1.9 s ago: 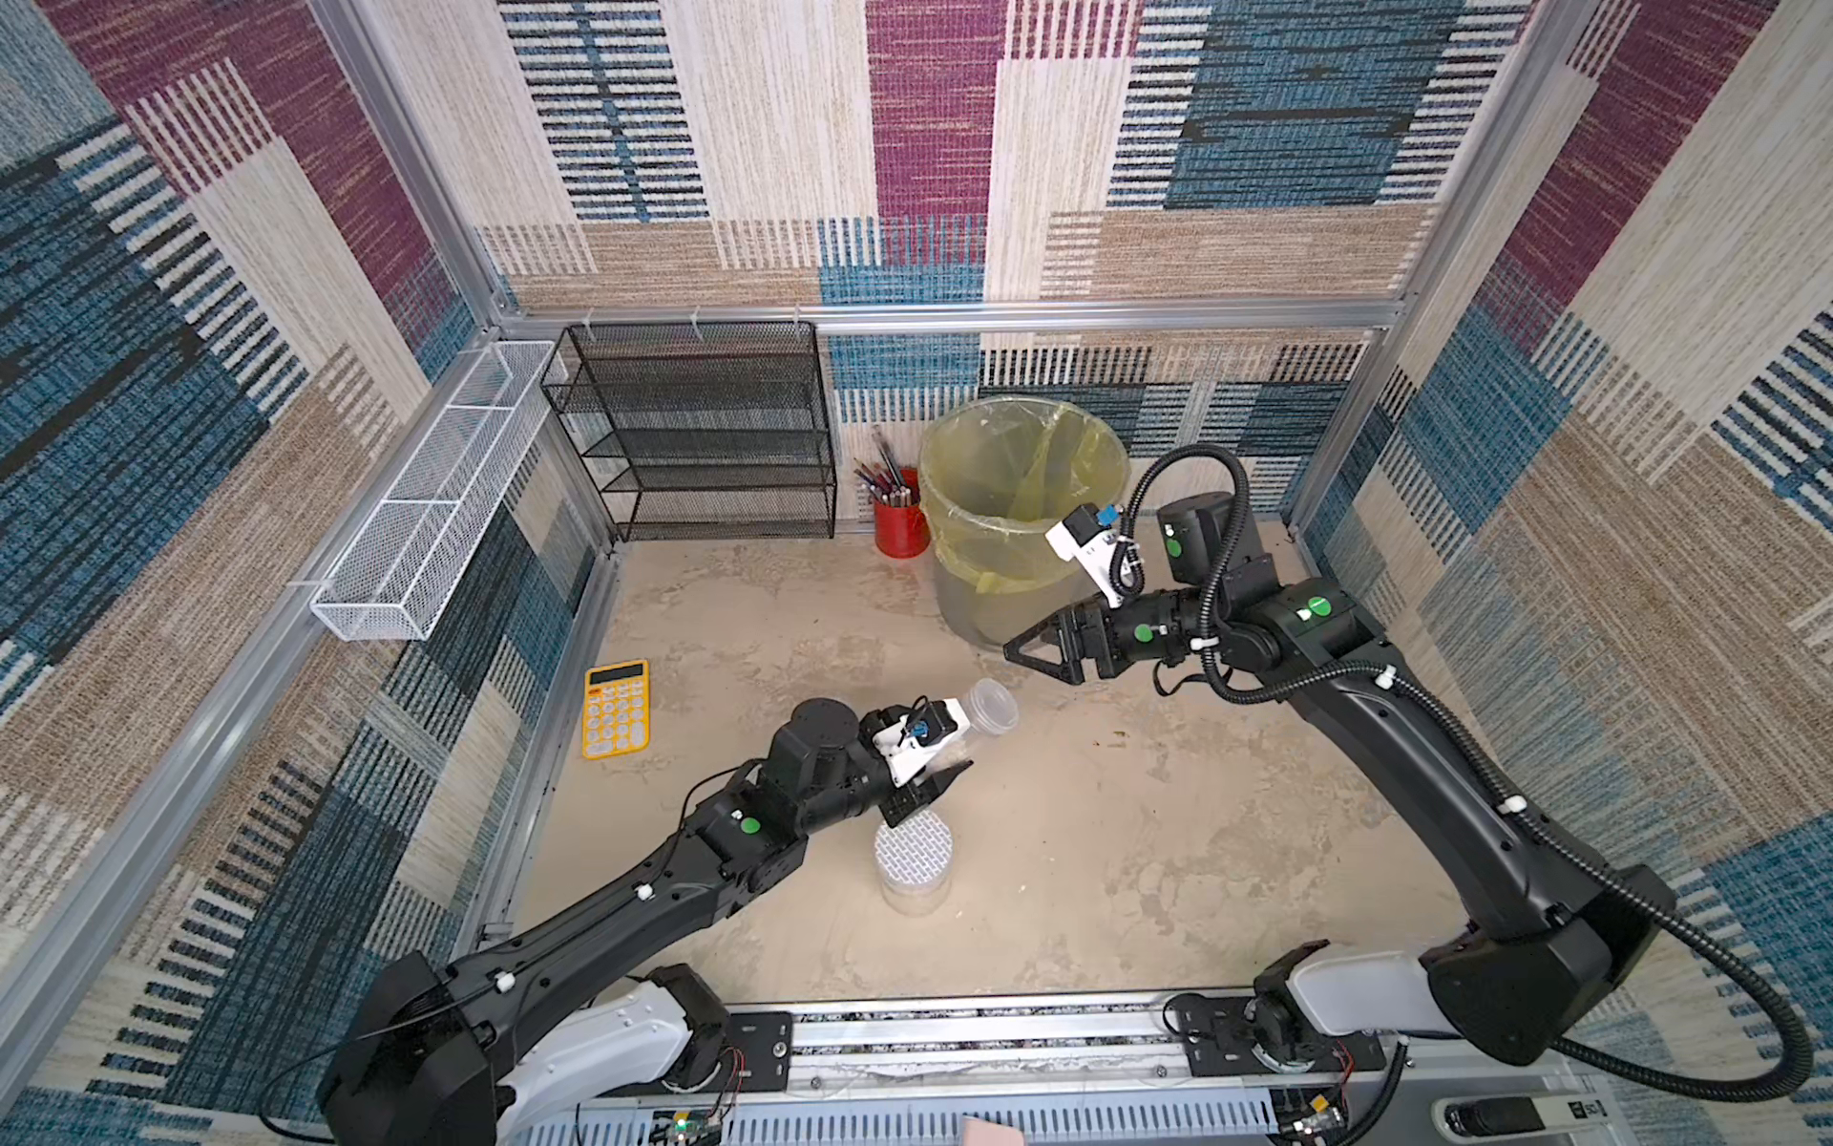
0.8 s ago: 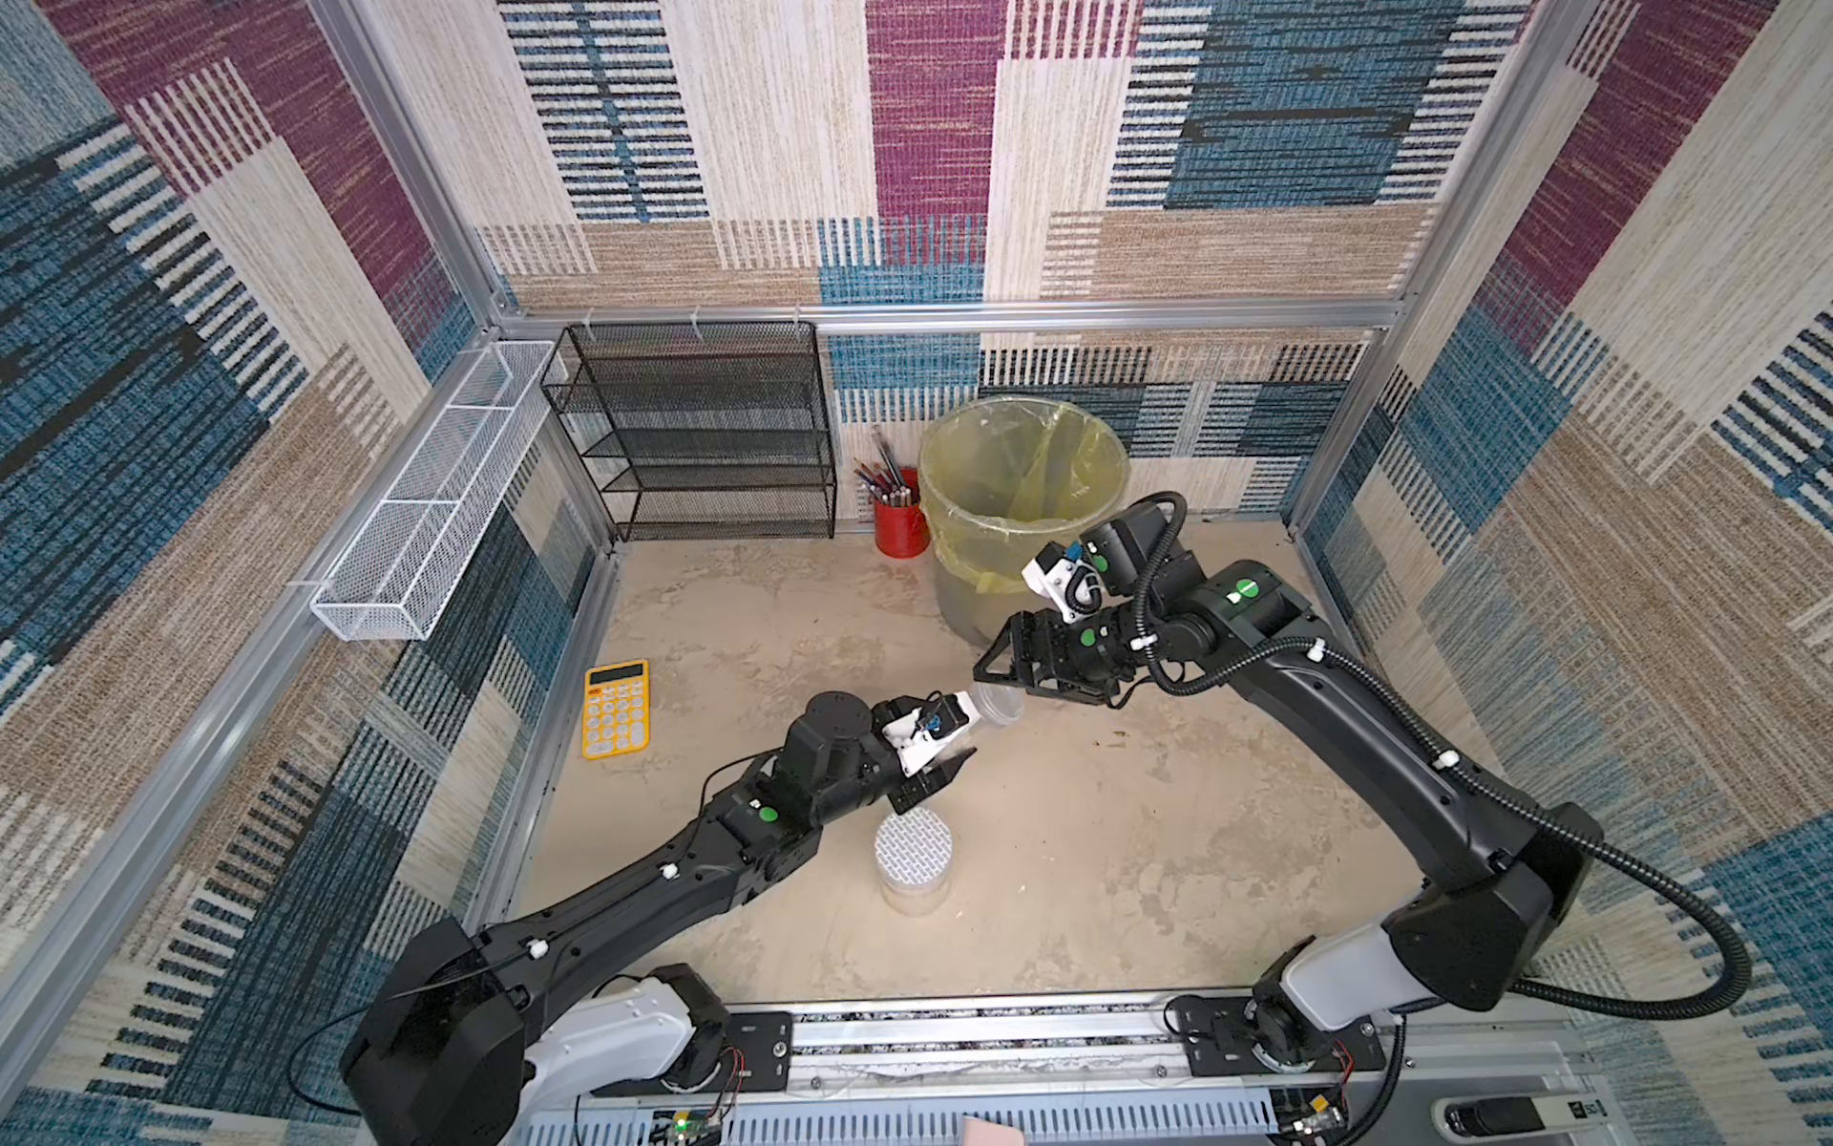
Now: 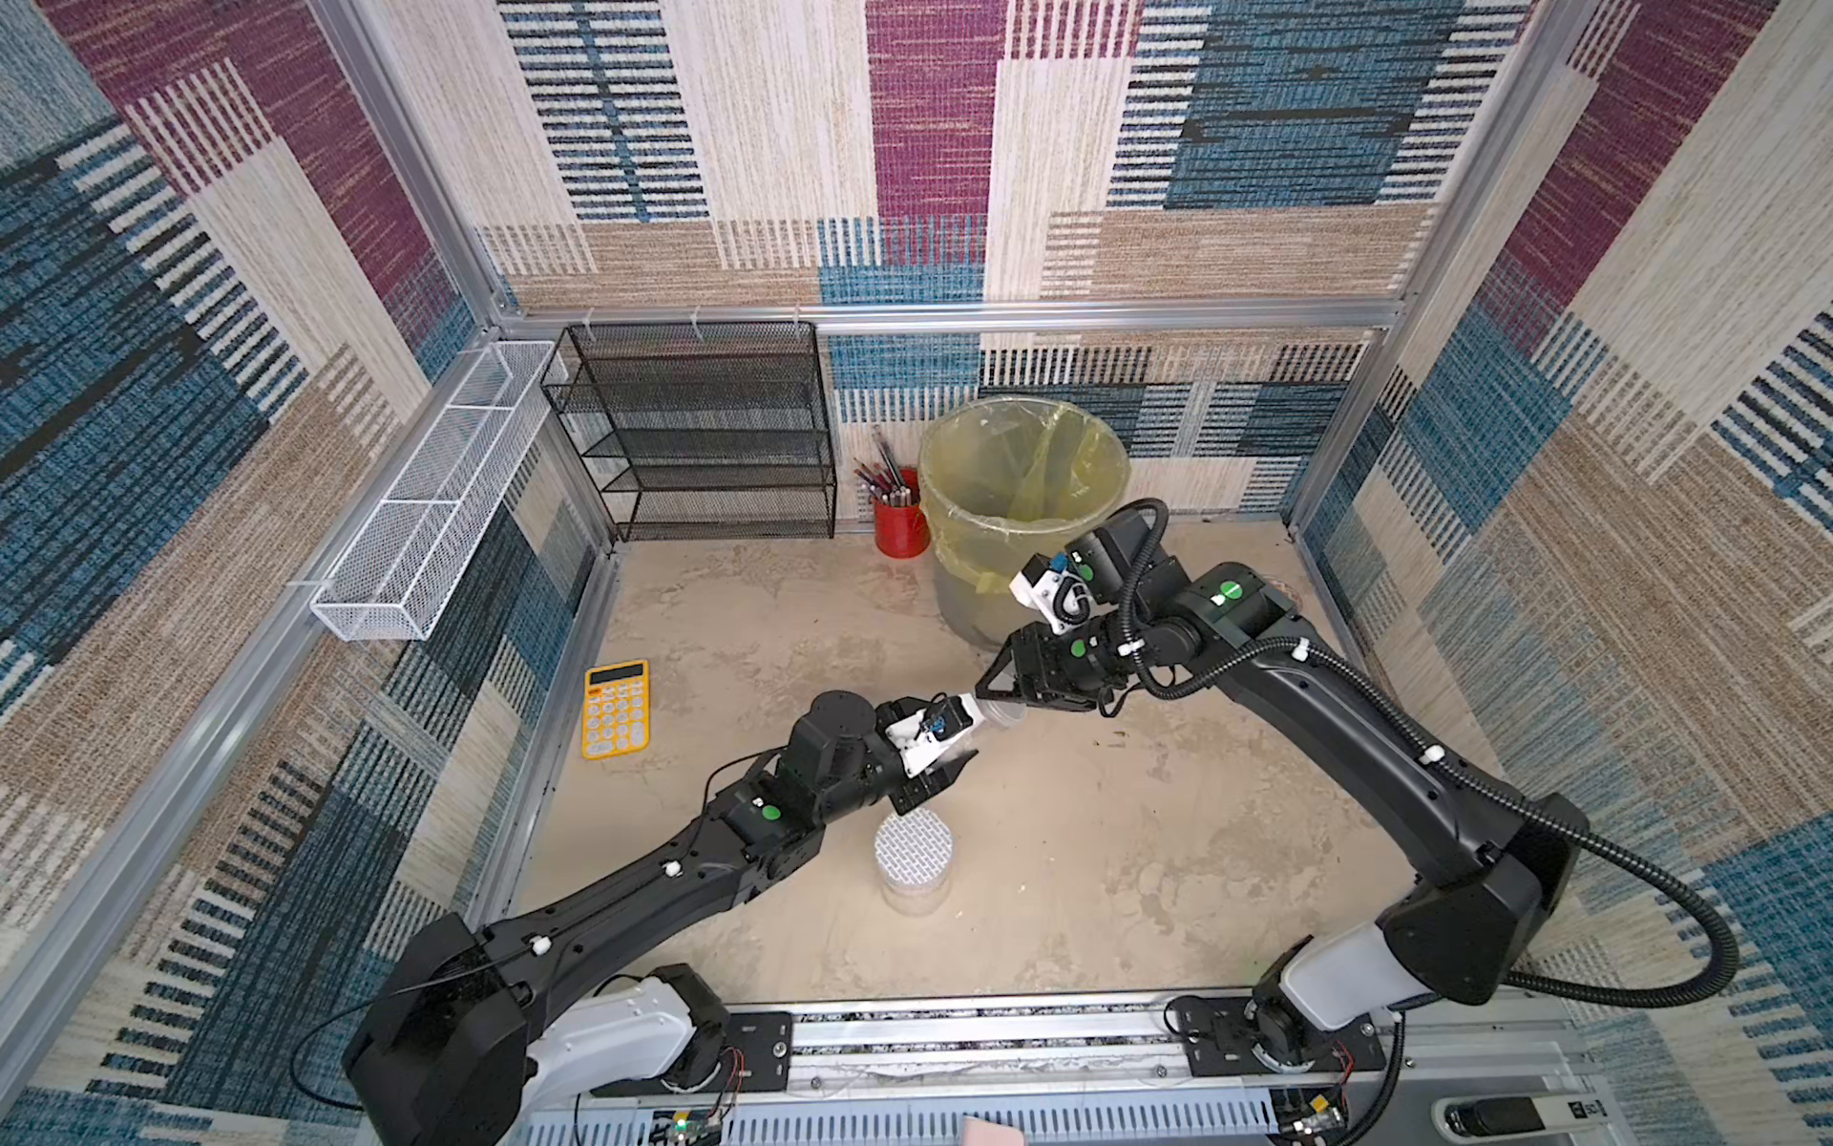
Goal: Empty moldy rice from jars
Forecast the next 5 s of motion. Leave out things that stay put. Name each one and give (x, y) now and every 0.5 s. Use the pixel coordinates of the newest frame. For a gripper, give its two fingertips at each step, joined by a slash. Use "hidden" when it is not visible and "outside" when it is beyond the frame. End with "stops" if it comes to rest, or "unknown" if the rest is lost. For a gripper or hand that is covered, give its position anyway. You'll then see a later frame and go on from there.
clear plastic jar: (977, 716) (971, 719) (974, 696) (982, 659) (997, 614) (1004, 588) (1004, 550) (1008, 485) (1016, 443) (1027, 454) (1034, 464)
clear round lid: (1002, 702) (1016, 691) (1078, 708) (1132, 720) (1153, 723) stops
robot's left gripper: (948, 707)/(972, 749) (944, 716)/(966, 758) (943, 708)/(966, 751) (961, 646)/(987, 690) (966, 610)/(994, 652) (971, 595)/(996, 639) (966, 556)/(990, 601) (960, 478)/(982, 520) (953, 437)/(968, 479) (964, 416)/(962, 456) (990, 414)/(974, 448)
robot's right gripper: (981, 692)/(1014, 697) (997, 684)/(1023, 679) (1038, 691)/(1064, 688) (1124, 726)/(1157, 728) (1134, 726)/(1168, 727) (1124, 729)/(1172, 729) (1118, 692)/(1188, 694) (1133, 669)/(1205, 675) (1138, 711)/(1206, 719) (1139, 732)/(1206, 741) (1136, 733)/(1201, 740)

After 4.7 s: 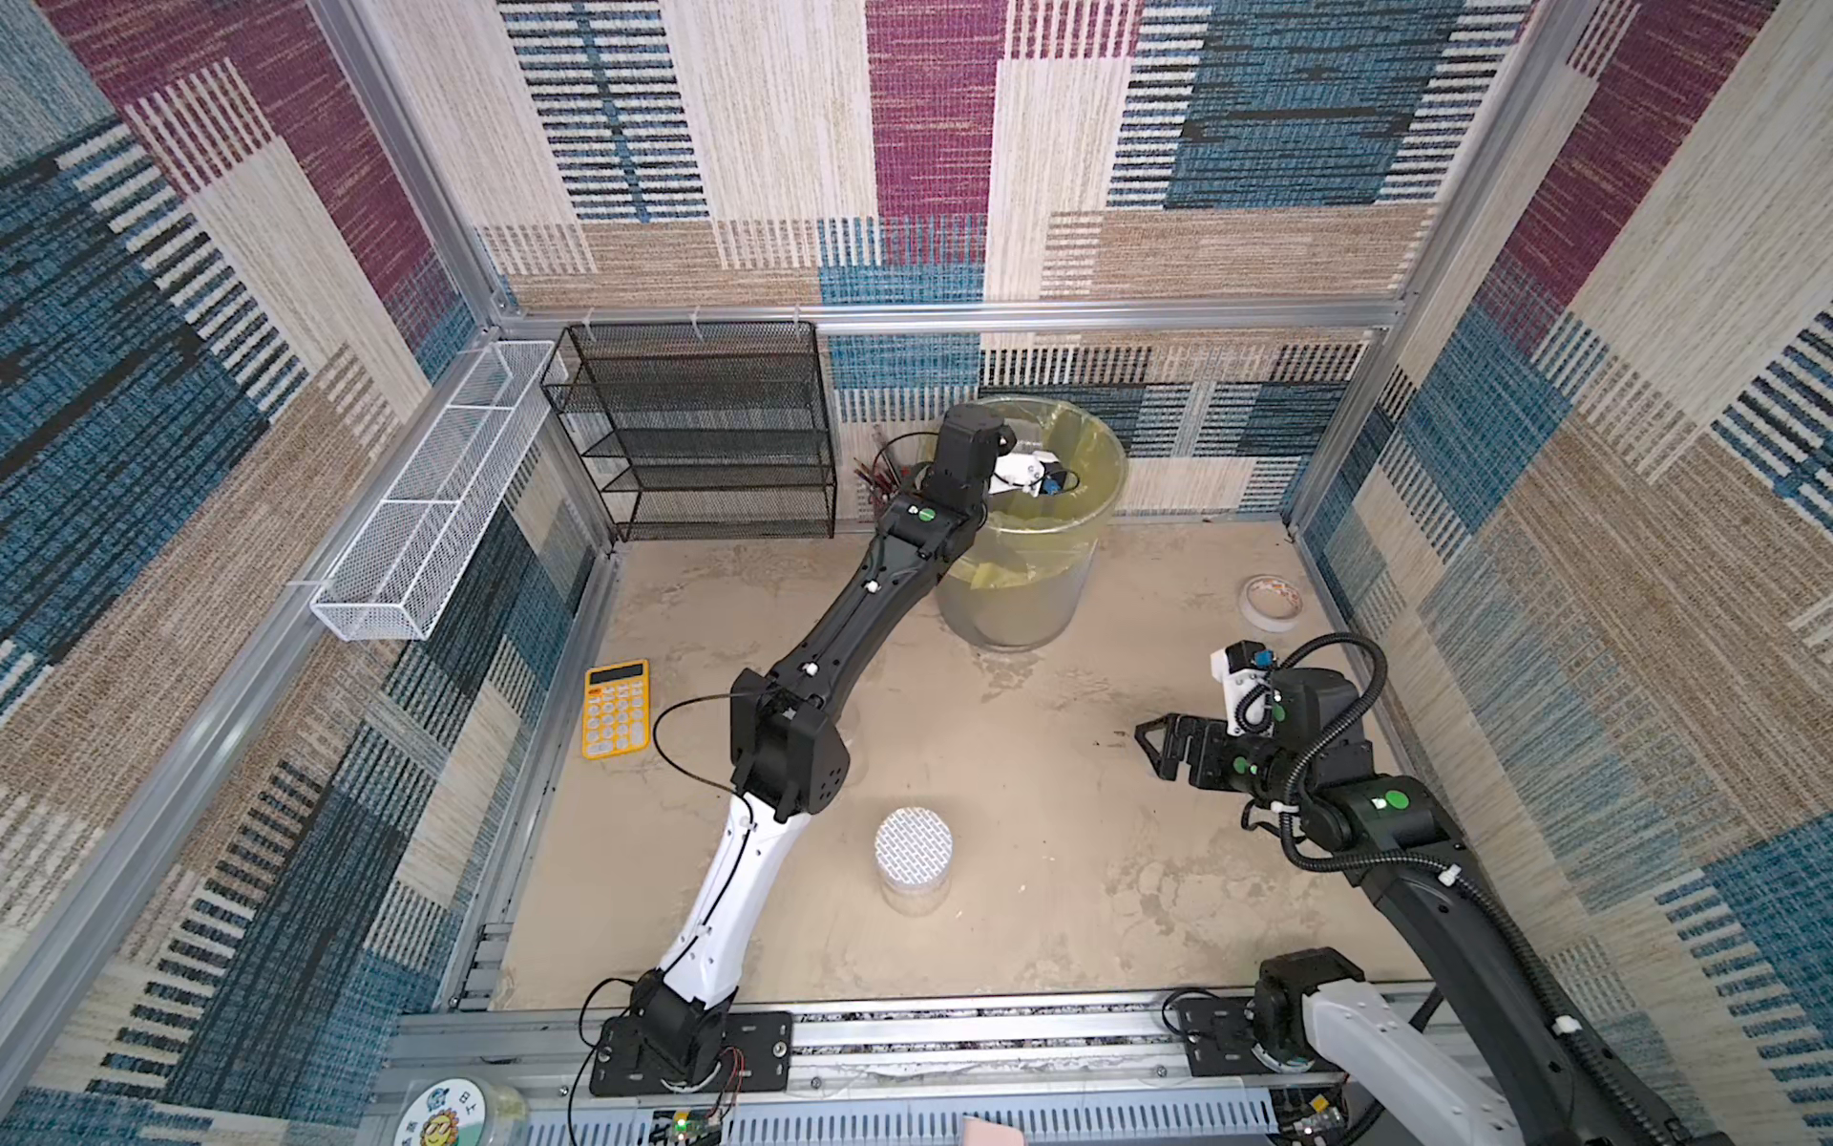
clear plastic jar: (1031, 458) (1033, 462) (1027, 461) (1021, 468) (1025, 479) (1028, 490) (1034, 496) (1042, 490) (1023, 478) stops
robot's left gripper: (974, 409)/(967, 447) (992, 402)/(975, 434) (1000, 396)/(977, 426) (983, 409)/(959, 439) (994, 416)/(970, 446) (1000, 429)/(974, 459) (1008, 434)/(980, 463) (1016, 428)/(988, 459) (991, 415)/(964, 447) (1006, 419)/(978, 451) (991, 430)/(964, 463)
robot's right gripper: (1137, 732)/(1203, 740) (1137, 733)/(1202, 740) (1138, 731)/(1203, 737) (1140, 730)/(1204, 736) (1141, 728)/(1205, 733) (1138, 661)/(1201, 672) (1129, 625)/(1187, 636) (1126, 631)/(1182, 643) (1127, 639)/(1183, 651) stops

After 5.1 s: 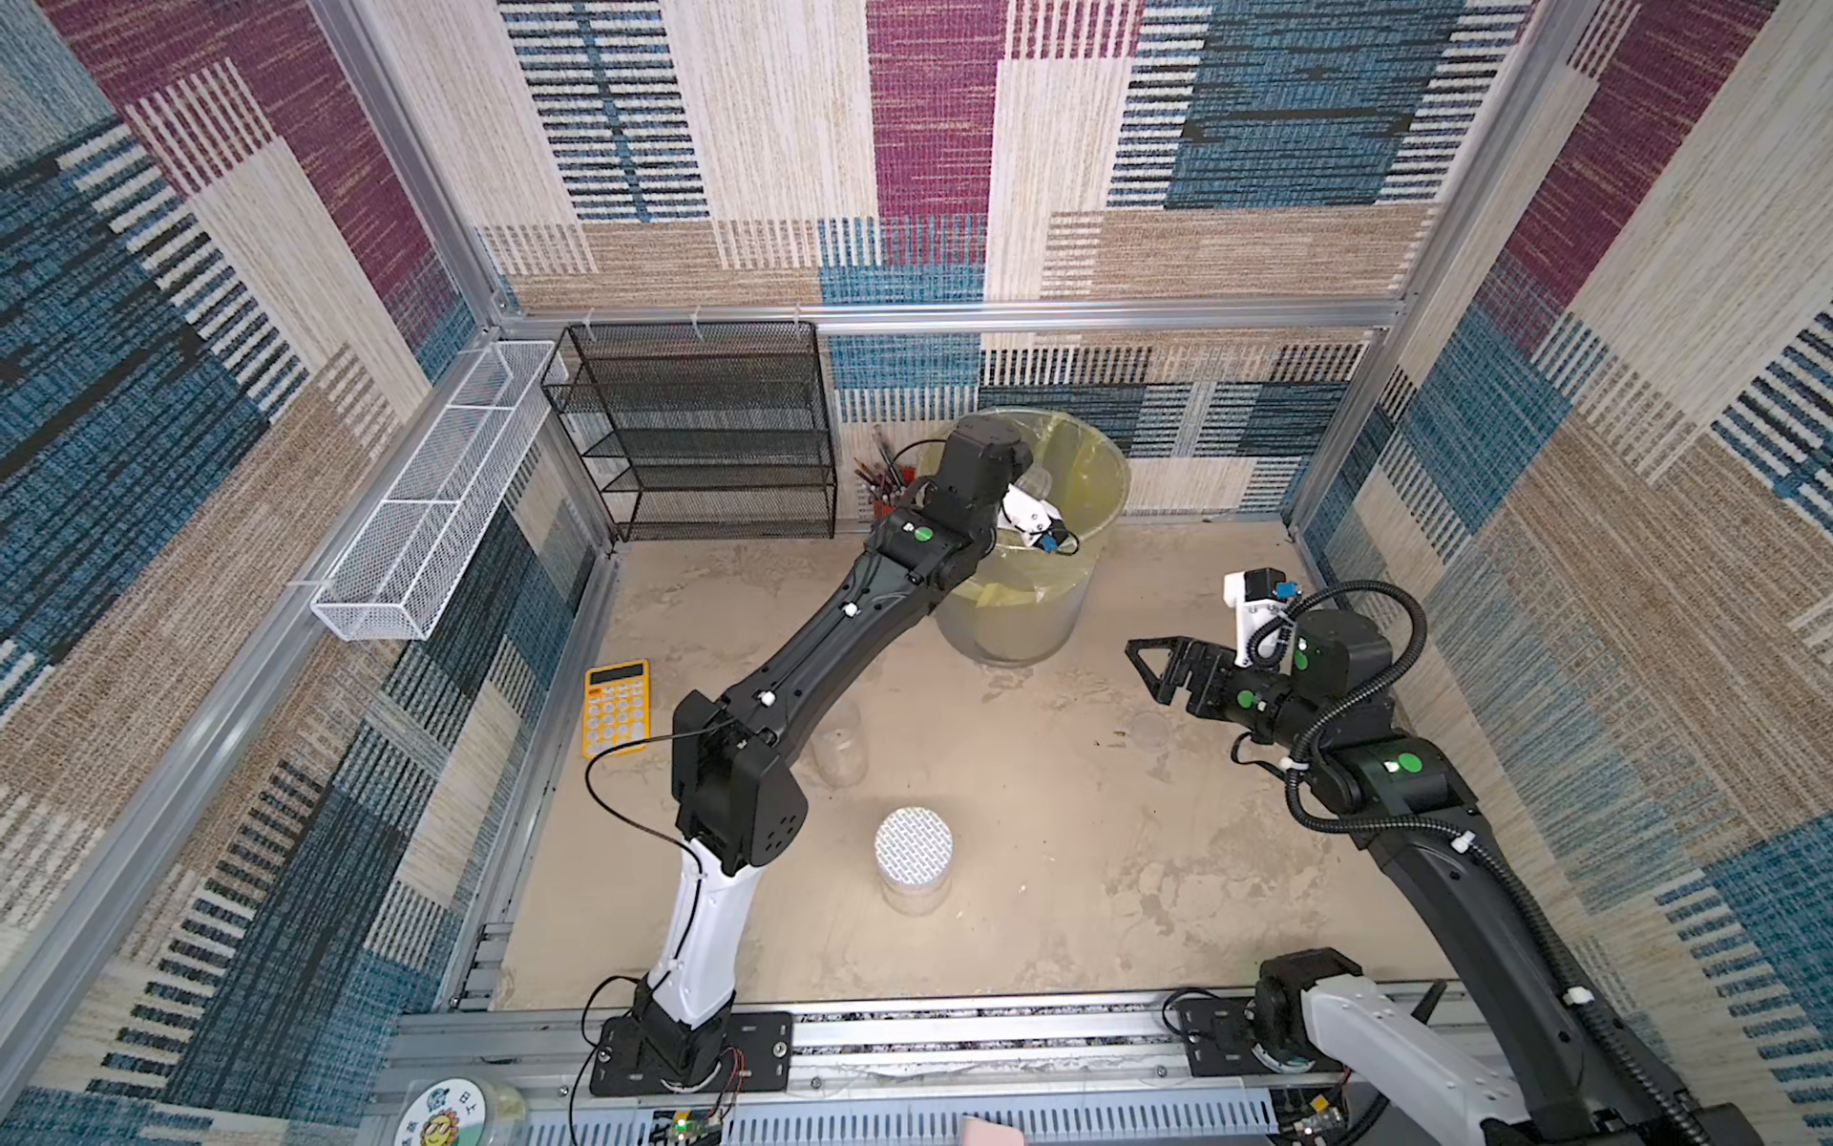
clear plastic jar: (1028, 487) (1022, 458) (1016, 430) (983, 455) (932, 517) (890, 578) (884, 626) (923, 656) (956, 667) (974, 670) (985, 679)
robot's left gripper: (989, 429)/(963, 463) (993, 406)/(975, 446) (970, 382)/(982, 429) (922, 457)/(950, 498) (874, 523)/(912, 559) (832, 600)/(874, 630) (832, 639)/(873, 667) (894, 669)/(931, 701) (933, 663)/(967, 698) (951, 666)/(984, 703) (960, 672)/(991, 711)
robot's right gripper: (1129, 647)/(1185, 659) (1129, 652)/(1185, 663) (1126, 639)/(1184, 644) (1112, 668)/(1165, 672) (1066, 740)/(1114, 740) (973, 853)/(1022, 835) (957, 787)/(1019, 769) (978, 654)/(1038, 641) (978, 626)/(1033, 618) (979, 653)/(1011, 647) (994, 666)/(1003, 664)

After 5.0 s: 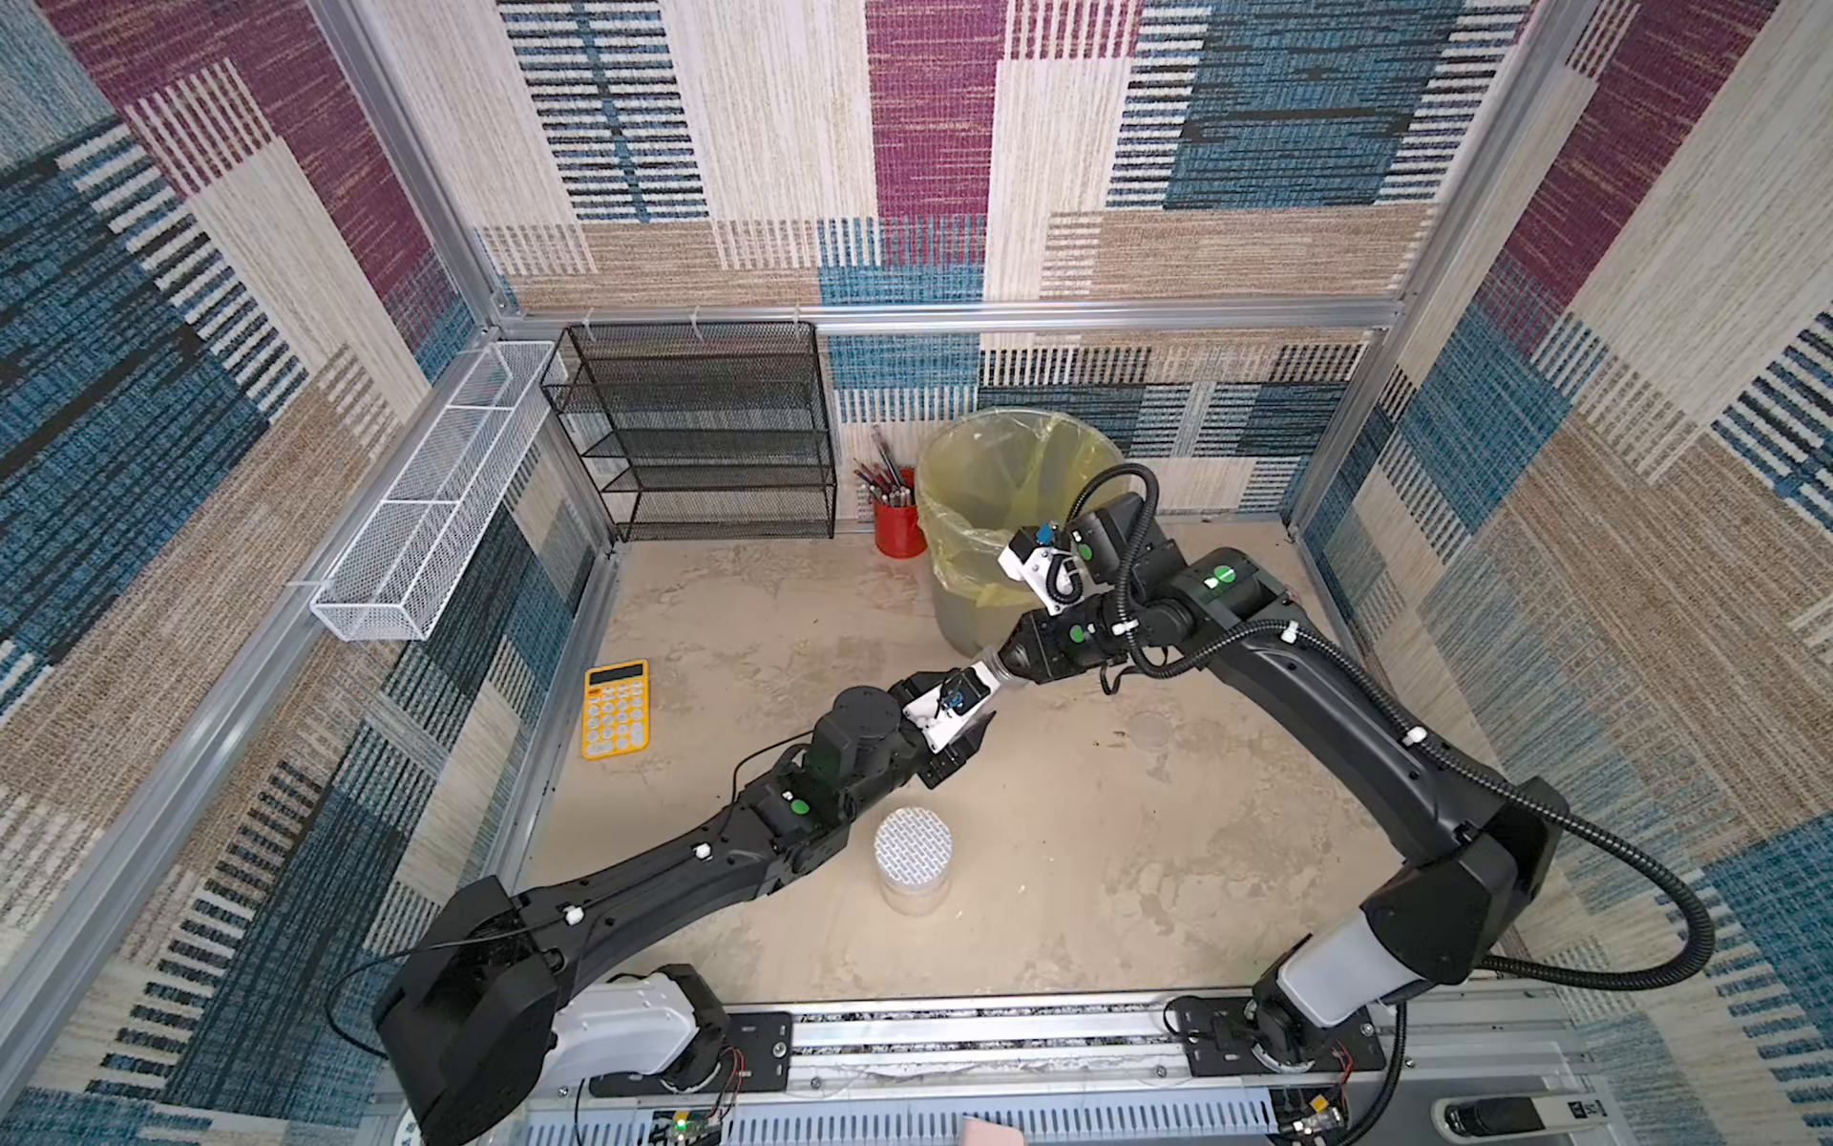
clear plastic jar: (985, 679) (991, 676) (991, 672) (991, 668) (991, 668) (993, 658) (1026, 664) (1074, 681) (1123, 699) (1120, 705) (1114, 716)
robot's left gripper: (960, 672)/(991, 711) (966, 671)/(995, 710) (965, 657)/(996, 696) (960, 656)/(992, 695) (952, 642)/(1000, 696) (947, 632)/(1008, 699) (937, 641)/(997, 710) (924, 647)/(984, 716) (891, 654)/(959, 715) (863, 662)/(937, 716) (857, 666)/(931, 719)
robot's right gripper: (994, 666)/(1003, 664) (1007, 669)/(1013, 667) (1008, 647)/(1014, 645) (1003, 645)/(1009, 643) (1002, 658)/(1008, 657) (1001, 646)/(1007, 645) (1022, 644)/(1027, 642) (1095, 699)/(1101, 697) (1121, 704)/(1127, 702) (1132, 706)/(1138, 704) (1127, 710)/(1142, 704)

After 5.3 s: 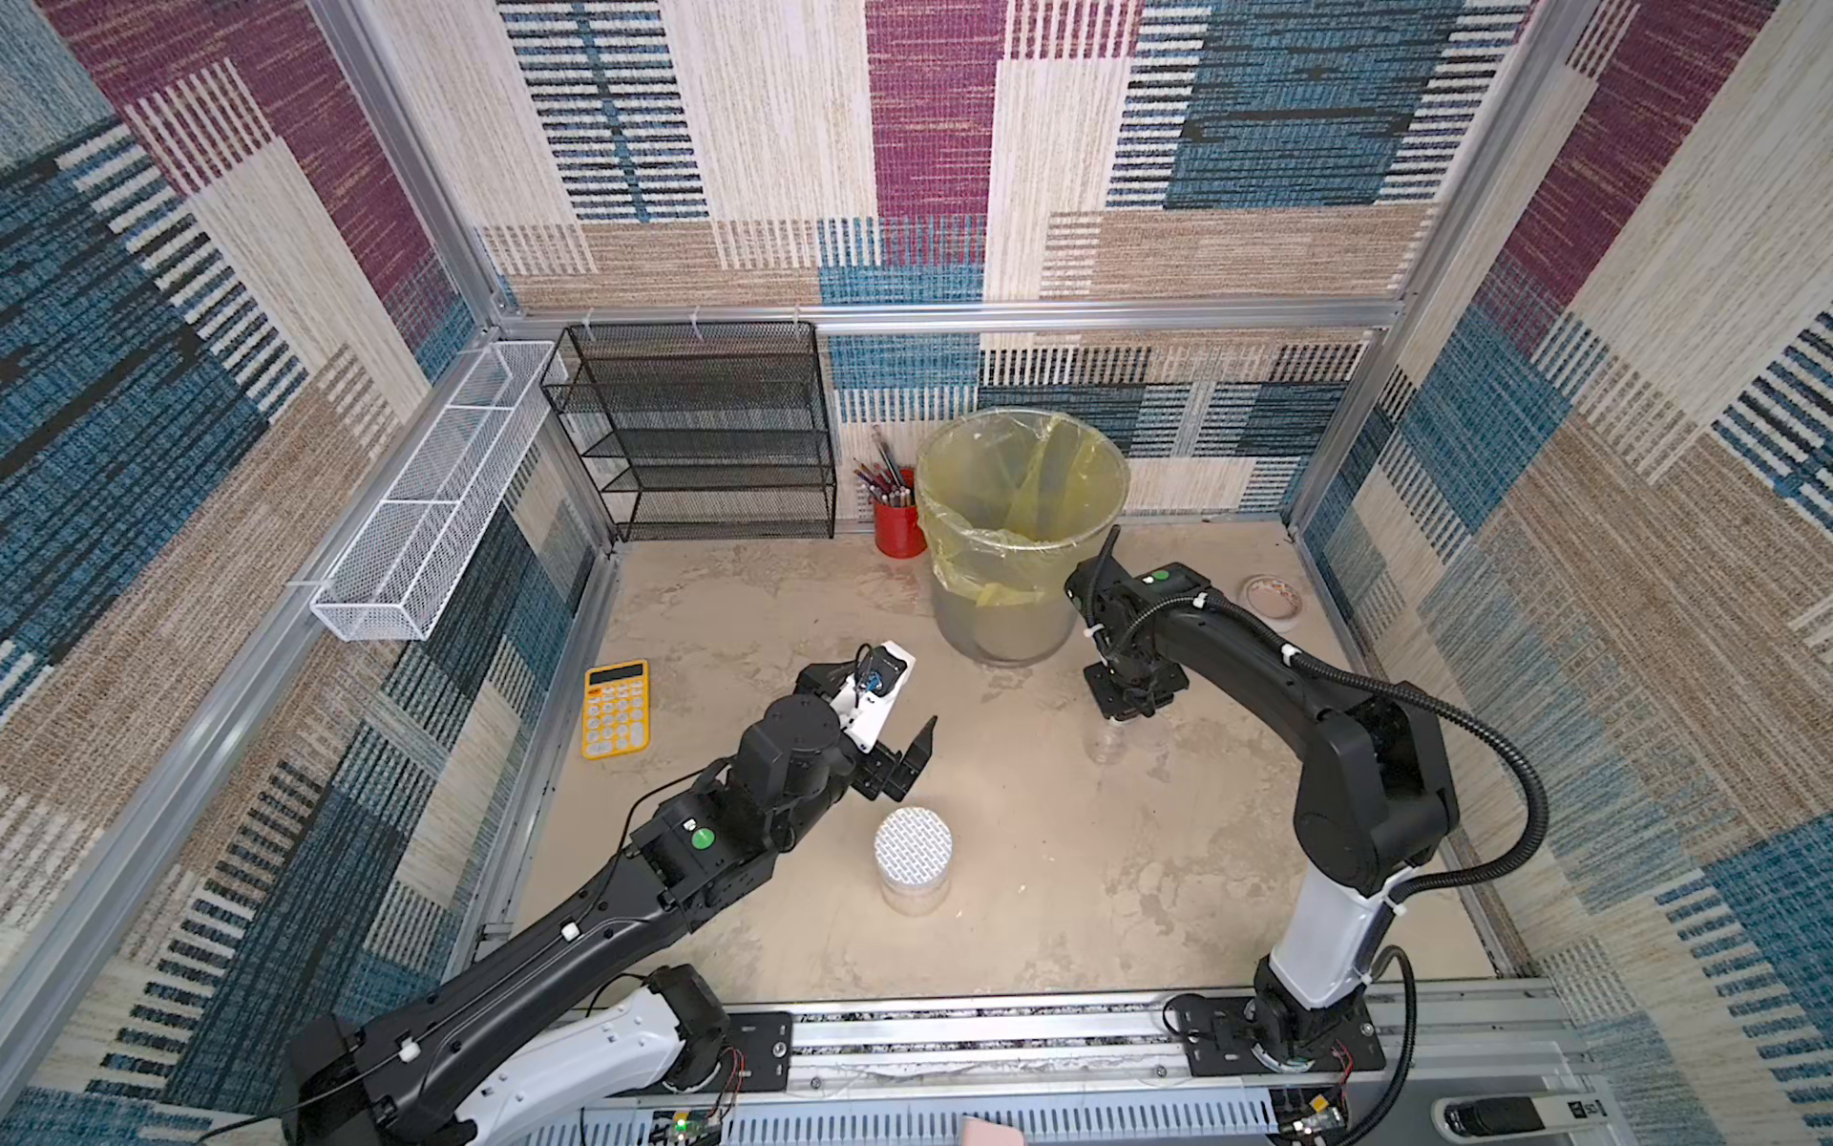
clear lidded jar with rice: hidden hidden hidden (836, 742) (836, 742) (836, 742) (836, 742) (836, 742) (836, 745) (848, 729) (868, 698)
robot's left gripper: (858, 666)/(932, 719) (860, 667)/(933, 720) (852, 667)/(927, 719) (820, 680)/(902, 717) (761, 715)/(850, 731) (734, 740)/(823, 742) (722, 750)/(808, 743) (710, 769)/(793, 754) (710, 777)/(791, 760) (711, 779)/(792, 762) (734, 768)/(812, 759)
robot's right gripper: (1126, 712)/(1143, 706) (1111, 695)/(1146, 683) (1095, 681)/(1170, 660) (1076, 660)/(1151, 645) (1005, 693)/(1070, 669) (940, 724)/(1004, 694) (868, 745)/(930, 707) (818, 735)/(879, 697) (814, 747)/(869, 711) (818, 740)/(856, 715) (817, 701)/(860, 675)

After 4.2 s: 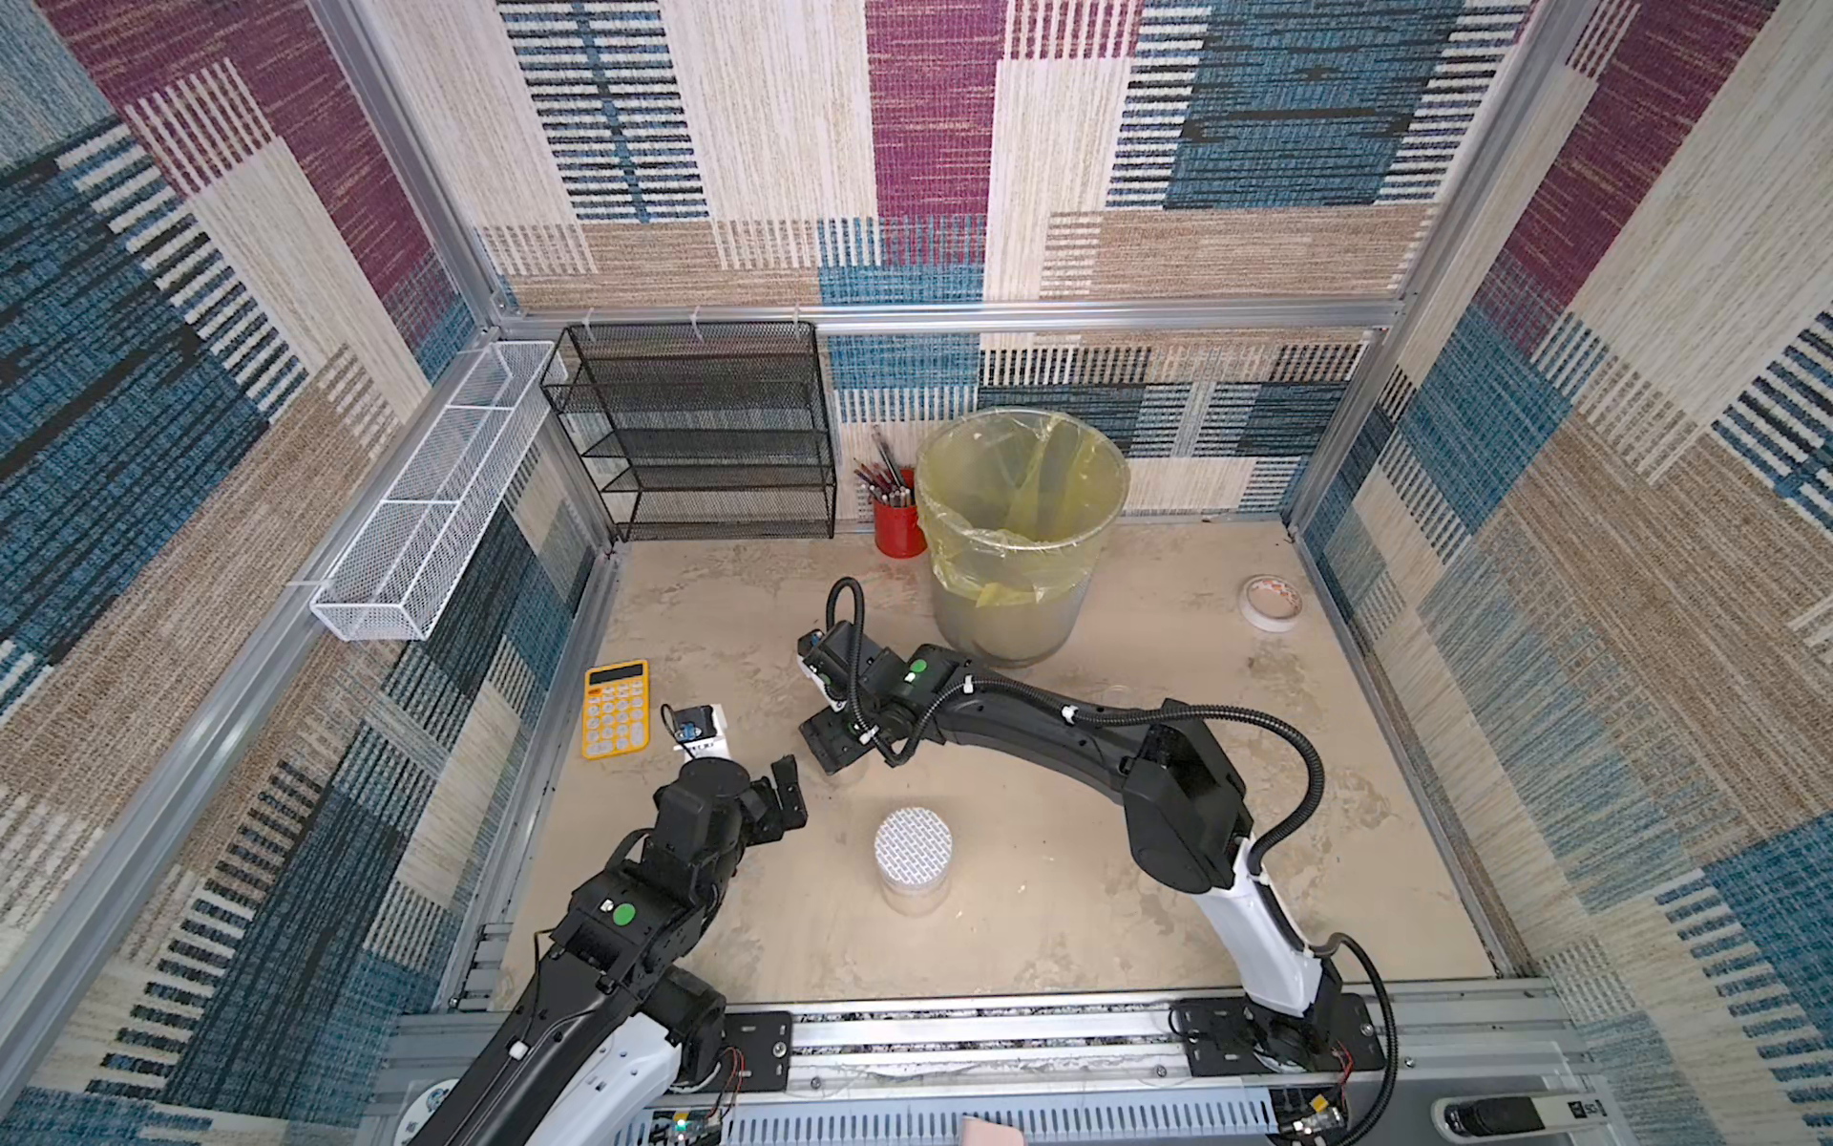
clear lidded jar with rice: (836, 748) (856, 717) (875, 685) (908, 679) (917, 687) (926, 703) stops
robot's left gripper: (711, 778)/(792, 762) (713, 781)/(791, 765) (768, 746)/(843, 748) (842, 702)/(902, 740) (886, 677)/(939, 728) (906, 663)/(956, 715) (916, 665)/(962, 716) stops
robot's right gripper: (814, 746)/(862, 714) (819, 739)/(859, 713) (843, 671)/(888, 646) (900, 653)/(944, 629) (901, 663)/(943, 638) (913, 681)/(954, 656) stops

